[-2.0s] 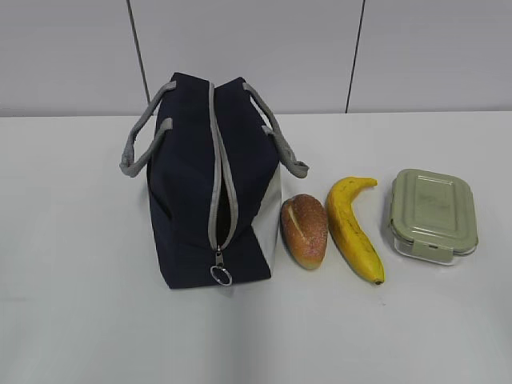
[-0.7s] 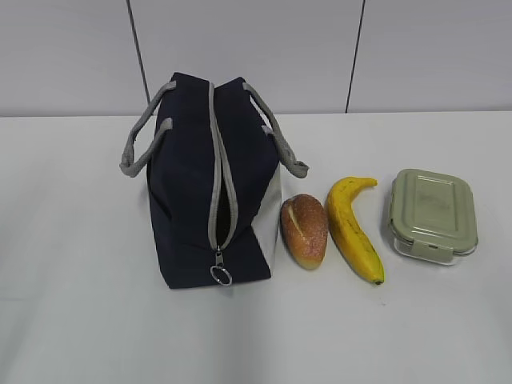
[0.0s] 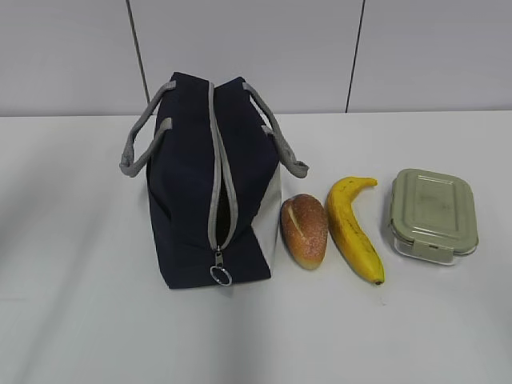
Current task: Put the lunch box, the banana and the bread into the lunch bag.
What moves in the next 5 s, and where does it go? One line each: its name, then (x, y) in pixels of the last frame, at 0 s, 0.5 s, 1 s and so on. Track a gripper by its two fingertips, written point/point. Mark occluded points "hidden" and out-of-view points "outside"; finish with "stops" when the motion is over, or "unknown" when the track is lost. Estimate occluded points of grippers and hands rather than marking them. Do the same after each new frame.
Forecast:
robot's left gripper: outside (99, 73)/(125, 63) (146, 105)/(180, 93) (158, 126)/(185, 118) (161, 127)/(162, 127) stops
robot's right gripper: outside outside outside outside outside outside outside outside (496, 225)/outside (488, 196)/(503, 203) (484, 208)/(498, 214)

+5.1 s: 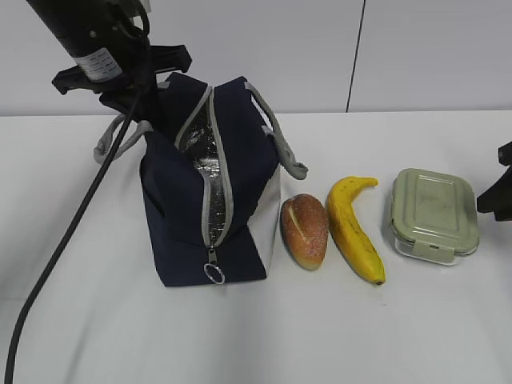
navy lunch bag: (210, 181) (210, 181) (210, 181) (210, 181) (210, 181) (210, 181) (212, 180) (214, 179) (217, 180) (222, 181) (223, 182)
green-lidded lunch box: (433, 216) (433, 216) (431, 215) (427, 214) (416, 212) (406, 133) (331, 68) (258, 64) (245, 99) (246, 138) (237, 158)
brown bread roll: (304, 230) (304, 230) (304, 230) (304, 230) (304, 230) (304, 230) (304, 230) (304, 230) (307, 230) (313, 230) (315, 230)
robot's left gripper: (160, 126)/(161, 126) (160, 126)/(161, 126) (160, 126)/(161, 126) (160, 126)/(161, 126) (160, 126)/(161, 126) (160, 126)/(161, 126) (166, 126)/(166, 126) (171, 124)/(171, 124) stops
robot's right gripper: (480, 206)/(494, 213) (463, 183)/(500, 204) (441, 205)/(473, 228) (430, 205)/(456, 227) (429, 203)/(445, 219) (423, 132)/(433, 150) (347, 49)/(356, 72) (279, 51)/(292, 75) (247, 79)/(265, 100) (263, 125)/(285, 139) (233, 160)/(255, 173)

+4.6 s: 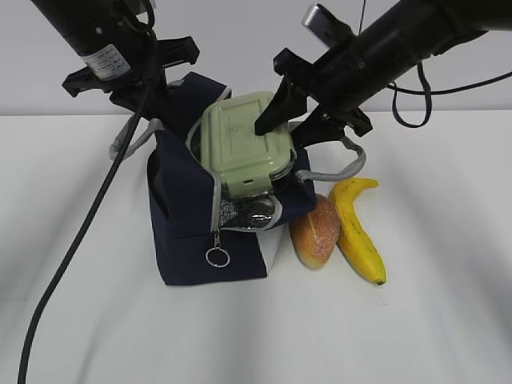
green-lidded lunch box: (246, 146) (234, 161) (222, 177) (213, 190) (210, 195) (214, 197) (219, 198) stops
robot's right gripper: (259, 132)/(281, 145) (227, 158)/(249, 170) (214, 170)/(236, 182) (214, 185)/(234, 198) (212, 184)/(238, 199) (203, 144)/(231, 160) (248, 103)/(279, 109) (321, 56)/(361, 56) (364, 169)/(405, 164) (363, 204)/(402, 198) (343, 240)/(384, 232)

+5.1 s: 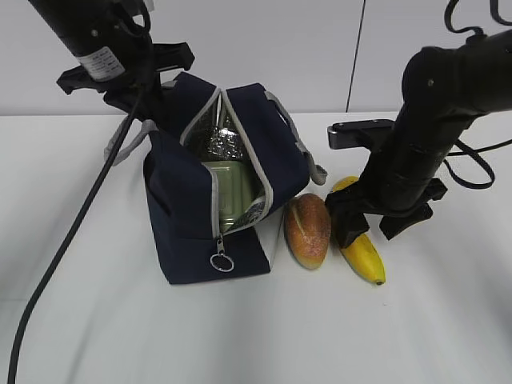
yellow banana: (350, 229) (350, 229) (350, 229) (350, 229) (351, 229) (379, 169) (318, 127) (251, 101) (227, 108) (220, 140) (215, 167)
robot's right gripper: (342, 244)/(381, 235) (334, 241)/(368, 233) (333, 235)/(362, 227) (333, 234)/(361, 227) (334, 240)/(357, 234) (370, 194)/(390, 186) (307, 120)/(328, 118) (224, 88)/(242, 97) (207, 106)/(226, 113) (202, 144)/(220, 150) (200, 162)/(217, 169)

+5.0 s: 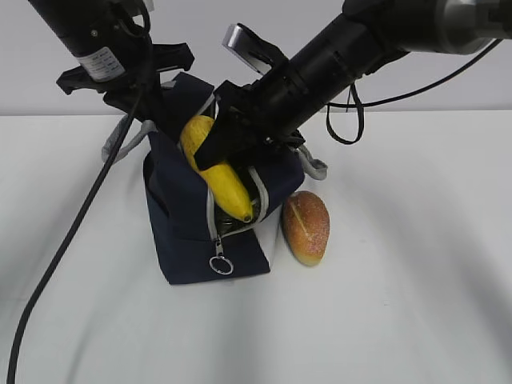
yellow banana: (214, 168) (220, 153) (220, 144) (207, 154) stops
robot's right gripper: (200, 163)/(217, 169) (205, 150)/(223, 156) (205, 141)/(225, 148) (196, 126)/(229, 138) (257, 96)/(298, 100) (321, 135)/(366, 131) (348, 210)/(393, 203) (329, 232)/(371, 229) (305, 225)/(351, 222) (289, 227)/(332, 226) (288, 227)/(317, 227)

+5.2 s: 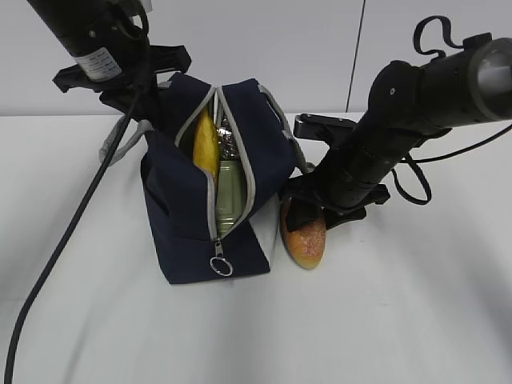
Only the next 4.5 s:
brown bread roll: (303, 231) (377, 195) (312, 108) (250, 117) (222, 141) (220, 159) (227, 170) (238, 172) stops
robot's right gripper: (291, 230)/(318, 230) (359, 198)/(388, 193) (327, 101)/(356, 105) (237, 92)/(262, 106) (208, 132)/(233, 144) (202, 138)/(237, 155) (196, 117)/(234, 132) (234, 117)/(272, 122) (246, 105)/(286, 108) (255, 128)/(290, 128)

